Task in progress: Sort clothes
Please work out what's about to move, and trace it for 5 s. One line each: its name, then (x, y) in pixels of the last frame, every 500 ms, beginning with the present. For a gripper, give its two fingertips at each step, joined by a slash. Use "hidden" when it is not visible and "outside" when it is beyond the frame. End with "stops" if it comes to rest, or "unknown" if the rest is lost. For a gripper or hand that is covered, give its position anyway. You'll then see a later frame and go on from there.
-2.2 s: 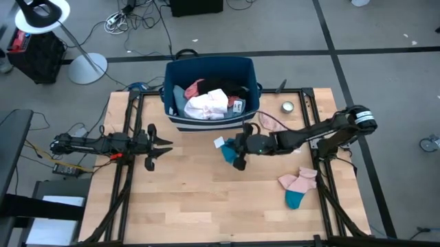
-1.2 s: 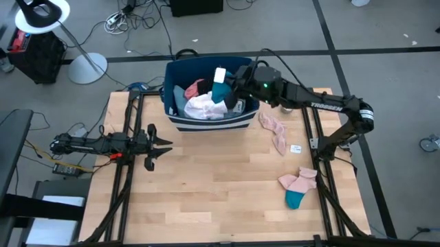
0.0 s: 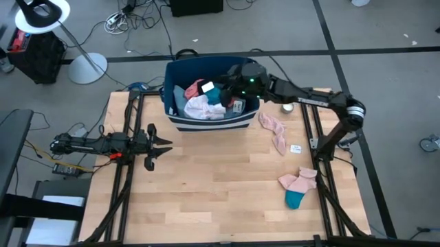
crumpled pink sock: (276, 132) (276, 132) (276, 132) (276, 132) (276, 132) (276, 131) (275, 131) (274, 129) (275, 125) (272, 111) (261, 89)
robot's right gripper: (214, 85)/(220, 78) (240, 94)/(245, 87) (263, 115)/(268, 110) (273, 128)/(279, 125) (278, 140)/(283, 138) (278, 142)/(283, 141) (279, 141)/(280, 141) (277, 142)/(277, 142) (281, 127)/(281, 127) (281, 102)/(281, 102) (268, 79)/(268, 79)

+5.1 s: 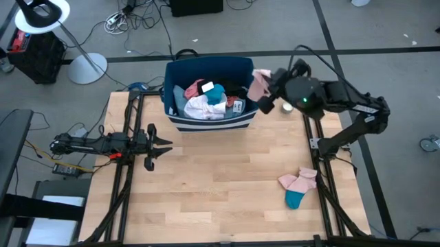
crumpled pink sock: (259, 84) (238, 86) (233, 89) hidden hidden (236, 93) stops
robot's right gripper: (264, 75)/(264, 75) (239, 72)/(239, 72) (234, 85)/(235, 85) (233, 98)/(233, 98) (232, 104)/(233, 103) (233, 93)/(237, 87) (251, 90)/(255, 84) (278, 126)/(282, 121) (288, 161)/(291, 157) (289, 177)/(291, 172) (287, 182)/(289, 177)

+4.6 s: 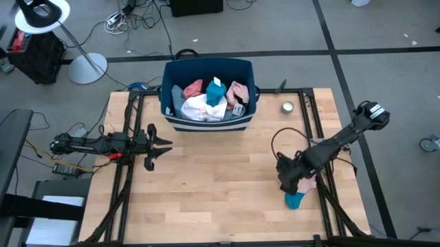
light pink sock: (299, 181) (299, 181) (298, 182) hidden hidden hidden (210, 88) (202, 98) (194, 108) stops
plain teal sock: (296, 192) (296, 192) (293, 192) (289, 191) (286, 190) (283, 190) stops
robot's right gripper: (288, 179)/(291, 174) (285, 182)/(287, 177) (279, 180)/(279, 180) (284, 163)/(284, 163) (274, 133)/(274, 133) (241, 98)/(241, 98) (209, 57)/(209, 57) (189, 75)/(189, 75) (193, 97)/(193, 97) (196, 112)/(197, 111) (196, 103)/(198, 99)

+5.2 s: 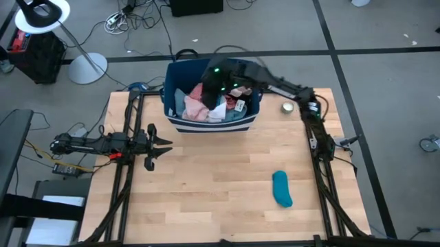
plain teal sock: (281, 189) (281, 189) (281, 189) (281, 189) (281, 189) (281, 189) (281, 188) (273, 173) (257, 133) (241, 94) (234, 97)
robot's right gripper: (202, 97)/(204, 92) (231, 95)/(234, 89) (260, 124)/(264, 118) (279, 152)/(284, 147) (277, 176)/(285, 171) (278, 177)/(287, 172) (279, 175)/(282, 174) (273, 164)/(274, 164) (258, 129)/(258, 129) (244, 82)/(244, 82) (227, 83)/(227, 83)

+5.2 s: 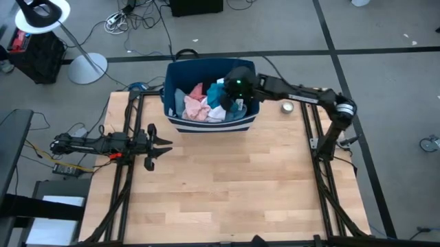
robot's right gripper: (224, 88)/(224, 88) (232, 107)/(232, 107) (230, 106)/(231, 105) (230, 96)/(234, 91) (242, 100)/(246, 95) (251, 116)/(254, 111) (255, 134)/(258, 127) (262, 152)/(263, 146) (265, 154)/(265, 148) (268, 154)/(268, 148) (272, 151)/(271, 145)

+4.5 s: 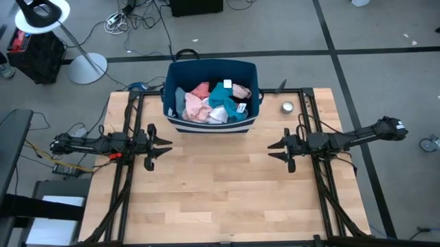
robot's right gripper: (268, 154)/(268, 148) (272, 151)/(271, 145) (275, 149)/(274, 142) (273, 144)/(273, 137) (270, 140)/(271, 133) stops

